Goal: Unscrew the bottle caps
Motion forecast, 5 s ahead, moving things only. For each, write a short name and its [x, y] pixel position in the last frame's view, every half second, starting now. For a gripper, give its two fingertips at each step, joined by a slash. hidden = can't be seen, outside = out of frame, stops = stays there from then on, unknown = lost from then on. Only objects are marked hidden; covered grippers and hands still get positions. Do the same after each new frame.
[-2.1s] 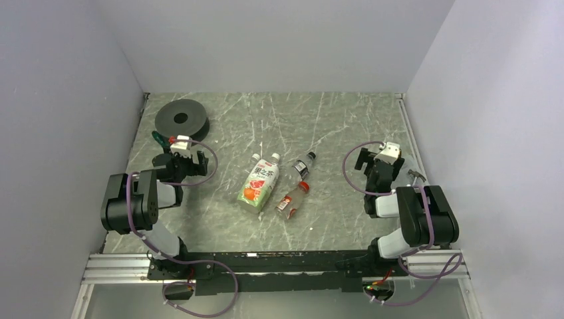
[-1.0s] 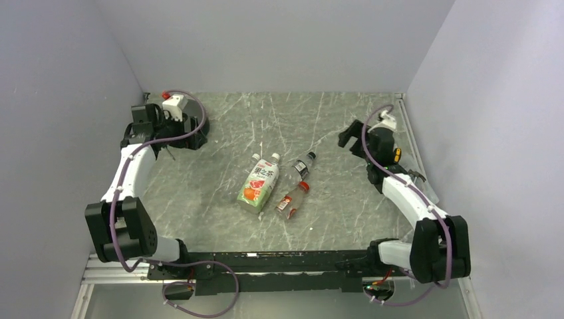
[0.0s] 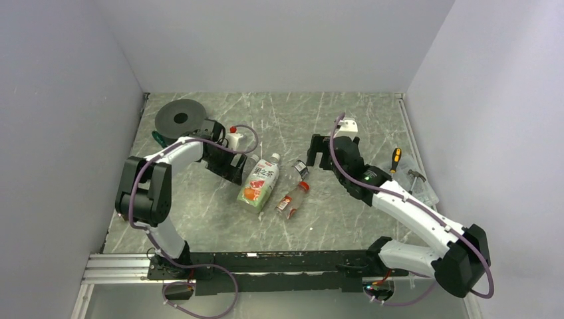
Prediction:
clear plastic bottle: [241, 178] [240, 169] [235, 148] [227, 138] [227, 142] [226, 147] [226, 160] [227, 166] [227, 162] [222, 156] [219, 153]
white and blue bottle cap: [256, 157] [256, 148] [258, 127] [256, 107] [255, 110] [251, 113] [240, 130] [239, 139] [237, 136] [235, 129] [232, 126]
robot's left gripper: [224, 174]/[240, 184] [232, 177]/[240, 183] [231, 154]/[239, 161] [229, 135]/[236, 145] [233, 138]/[240, 148] [233, 143]/[240, 154] [238, 144]/[249, 165] [243, 160]/[246, 170] [242, 162]/[245, 168] [233, 144]/[237, 150] [232, 142]/[237, 148]
robot's right gripper: [309, 151]/[335, 153] [309, 156]/[335, 158] [294, 146]/[319, 147] [262, 113]/[285, 116] [248, 112]/[267, 113] [247, 109]/[253, 109] [233, 129]/[240, 127] [232, 136]/[239, 132] [231, 132]/[250, 125] [230, 118]/[249, 115] [224, 123]/[238, 120]

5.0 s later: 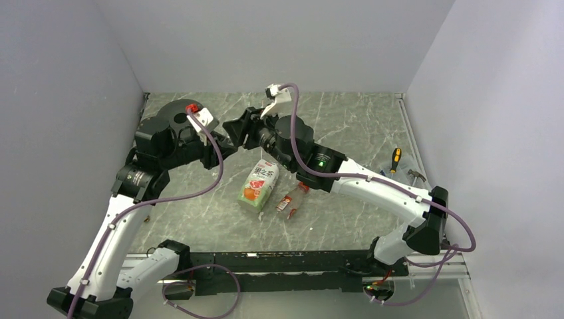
robot's left gripper: [232, 142]/[237, 148] [233, 142]/[237, 149] [233, 143]/[237, 149] [245, 153]/[246, 160] [245, 160]/[246, 167] [232, 143]/[236, 150] [231, 141]/[235, 147] [231, 141]/[235, 148] [242, 156]/[244, 162] [243, 156]/[244, 164] [229, 141]/[234, 148]
robot's right gripper: [225, 123]/[236, 121] [224, 121]/[237, 118] [226, 121]/[235, 119] [233, 131]/[237, 125] [233, 138]/[245, 118] [227, 116]/[250, 108] [220, 121]/[236, 114] [225, 118]/[233, 115] [230, 134]/[234, 126] [230, 139]/[245, 116] [224, 125]/[246, 115]

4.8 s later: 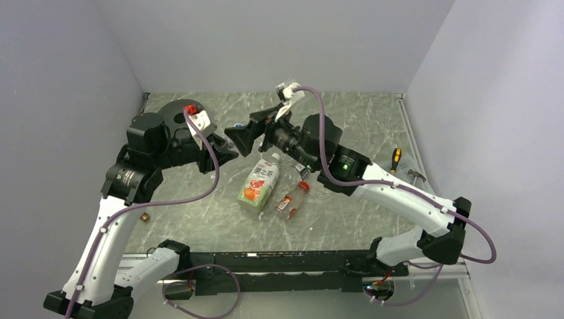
clear plastic bottle: [221, 157] [221, 157] [221, 156] [223, 160] [227, 168] [219, 158] [216, 153] [217, 155] [226, 163] [227, 166] [221, 158]
white and blue bottle cap: [237, 127] [236, 126] [234, 125] [236, 129] [240, 138] [231, 129] [227, 124] [229, 125] [239, 131] [241, 135] [232, 129]
robot's left gripper: [234, 147]/[238, 154] [226, 139]/[231, 145] [226, 139]/[231, 145] [240, 154]/[241, 162] [240, 160]/[242, 168] [229, 143]/[233, 150] [228, 141]/[232, 147] [228, 141]/[233, 148] [242, 157]/[244, 164] [242, 157]/[243, 164] [232, 142]/[236, 149]
robot's right gripper: [226, 129]/[250, 115] [220, 122]/[235, 117] [221, 120]/[230, 117] [226, 135]/[229, 128] [225, 141]/[237, 117] [218, 123]/[242, 112] [221, 123]/[236, 117] [222, 121]/[231, 118] [230, 137]/[234, 129] [228, 141]/[241, 118] [220, 120]/[245, 104]

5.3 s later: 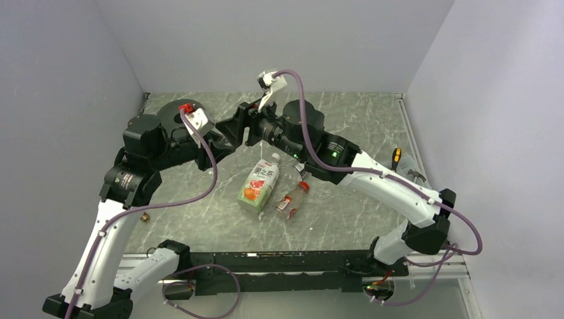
clear plastic bottle: [217, 153] [218, 154] [228, 168] [224, 164] [222, 161] [222, 161] [225, 165] [229, 170] [224, 163] [218, 155] [220, 158]
white and blue bottle cap: [227, 126] [229, 126] [240, 137] [236, 135] [233, 133] [234, 134] [238, 137] [243, 140] [239, 133] [232, 126] [235, 129]
robot's left gripper: [231, 141]/[235, 148] [230, 141]/[235, 148] [245, 162]/[245, 169] [240, 158]/[242, 166] [229, 147]/[233, 154] [229, 146]/[233, 153] [240, 157]/[242, 165] [244, 170]/[244, 177] [238, 153]/[240, 161] [229, 142]/[233, 149] [228, 141]/[232, 148]
robot's right gripper: [217, 123]/[233, 115] [222, 123]/[230, 119] [229, 145]/[231, 137] [230, 139]/[246, 118] [222, 128]/[243, 116] [225, 128]/[233, 124] [231, 137]/[237, 131] [232, 152]/[235, 140] [231, 132]/[251, 111] [223, 126]/[242, 117] [226, 124]/[234, 120]

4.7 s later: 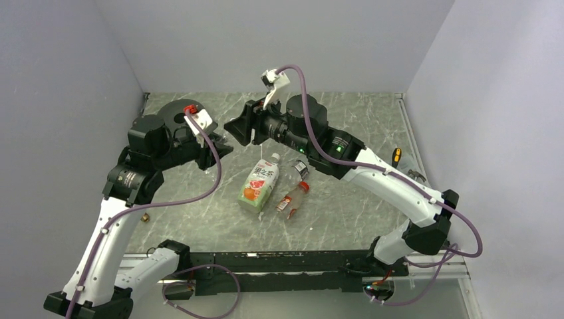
clear plastic bottle: [217, 153] [223, 161] [229, 175] [229, 176] [226, 170] [223, 165] [220, 159] [225, 165] [231, 177] [228, 173] [234, 162]
white and blue bottle cap: [231, 126] [238, 132] [242, 144] [243, 146] [238, 141] [234, 136] [230, 130] [234, 137] hidden [282, 187] [283, 187]
robot's left gripper: [228, 141]/[233, 148] [231, 145]/[235, 152] [244, 171]/[243, 179] [243, 171]/[243, 178] [236, 152]/[238, 160] [233, 148]/[236, 155] [232, 147]/[236, 154] [236, 151]/[239, 158] [245, 171]/[244, 179] [239, 164]/[241, 172] [238, 159]/[241, 167]
robot's right gripper: [225, 125]/[238, 119] [229, 127]/[236, 123] [238, 154]/[239, 144] [237, 160]/[243, 132] [218, 141]/[239, 118] [218, 127]/[238, 115] [223, 126]/[235, 120] [226, 131]/[233, 125] [236, 149]/[236, 140] [236, 134]/[251, 114] [231, 151]/[242, 130]

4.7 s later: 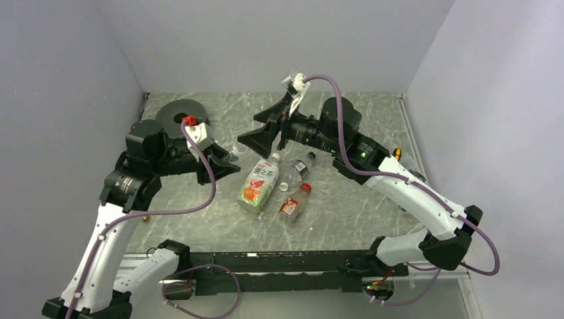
clear plastic bottle: [226, 169] [241, 156] [257, 143] [268, 131] [267, 124] stops
robot's left gripper: [238, 160]/[240, 168] [238, 159]/[241, 167] [231, 149]/[243, 174] [216, 161]/[233, 180] [209, 165]/[229, 183] stops
robot's right gripper: [238, 138]/[253, 118] [224, 152]/[231, 141] [234, 141]/[240, 134] [252, 118]/[260, 112] [261, 113]/[268, 110] [258, 109]/[266, 106] [256, 114]/[270, 108] [257, 113]/[279, 105] [270, 125]/[293, 122] [270, 151]/[291, 151] [262, 157]/[284, 162]

